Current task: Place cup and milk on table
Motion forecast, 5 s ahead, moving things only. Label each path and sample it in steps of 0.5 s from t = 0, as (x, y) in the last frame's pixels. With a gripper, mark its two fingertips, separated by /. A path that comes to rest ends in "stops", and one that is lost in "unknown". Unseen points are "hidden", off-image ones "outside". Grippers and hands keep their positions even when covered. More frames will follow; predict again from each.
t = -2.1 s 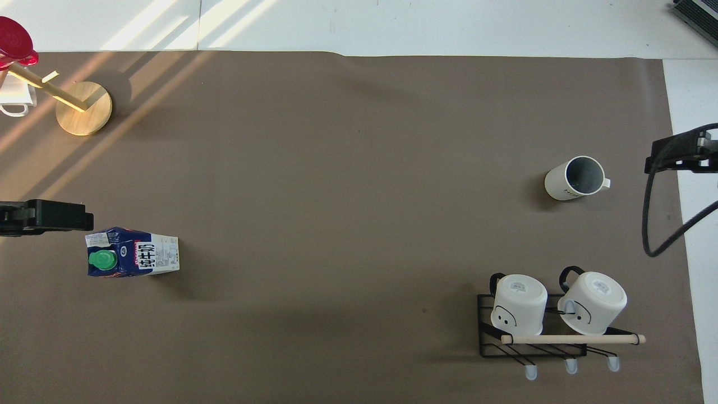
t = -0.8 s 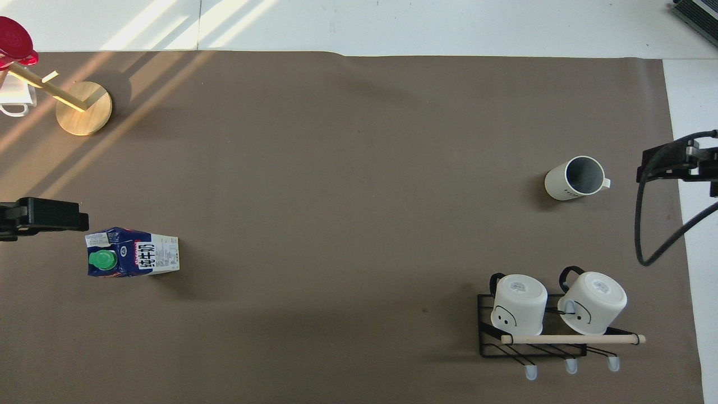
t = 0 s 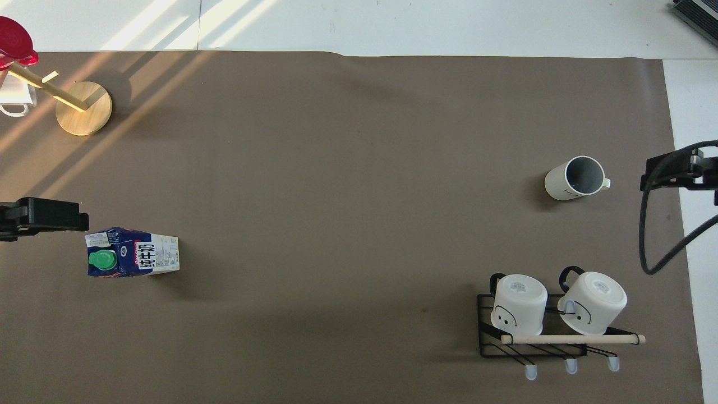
white cup with grey interior: (576, 178) (576, 178) (576, 178) (576, 178) (576, 178) (576, 178) (576, 178) (576, 178) (575, 177) (557, 170) (509, 167)
robot's left gripper: (79, 221)/(9, 231) (80, 221)/(10, 231) (80, 221)/(10, 231) (91, 222)/(24, 232) (109, 218)/(48, 227) (118, 217)/(57, 226) (118, 218)/(58, 227) (118, 220)/(59, 230) (110, 225)/(51, 234) (99, 244)/(39, 252) (100, 248)/(42, 249)
robot's right gripper: (717, 197)/(647, 183) (717, 196)/(647, 183) (712, 187)/(644, 174) (681, 180)/(621, 174) (640, 168)/(589, 163) (603, 158)/(559, 154) (584, 173)/(543, 169) (574, 177)/(542, 175) (558, 176)/(556, 176) (543, 166)/(541, 166) (471, 166)/(469, 166)

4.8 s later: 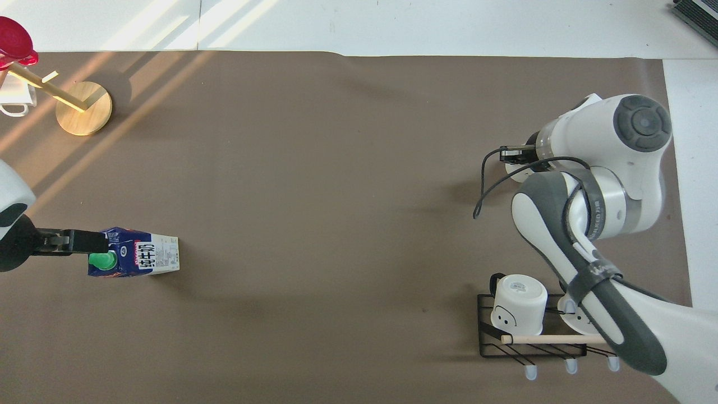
white cup with grey interior: (533, 162) (473, 175) hidden hidden hidden hidden hidden (350, 245) stops
blue milk carton with green cap: (132, 252) (132, 252) (132, 252) (132, 252) (132, 252) (132, 252) (132, 252) (133, 252) (159, 251) (193, 252) (237, 251)
robot's left gripper: (98, 244)/(39, 246) (101, 249)/(43, 249) (104, 253)/(49, 252) (114, 255)/(61, 254) (121, 255)/(69, 254) (125, 255)/(74, 254) (131, 257)/(86, 255) (123, 255)/(98, 255) (147, 249)/(121, 252) (202, 254)/(176, 258) (239, 251)/(214, 255)
robot's right gripper: (510, 160)/(508, 160) (424, 180)/(422, 180) (364, 212)/(362, 212) (331, 232)/(330, 232) (331, 239)/(329, 239) (338, 243)/(326, 243) (354, 228)/(316, 226) (434, 208)/(390, 199) (521, 185)/(469, 164) (609, 184)/(551, 169) (665, 185)/(602, 169)

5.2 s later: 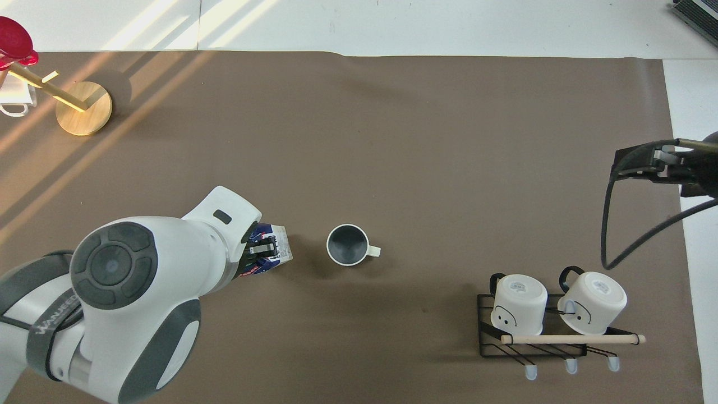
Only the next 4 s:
blue milk carton with green cap: (259, 249) (286, 251) stops
robot's left gripper: (257, 248)/(232, 253) (286, 249)/(261, 254) (291, 248)/(265, 253) (299, 247)/(261, 254) (299, 248)/(247, 257) (253, 248)/(193, 254) (164, 239)/(97, 242) (103, 233)/(33, 241) (91, 235)/(21, 239)

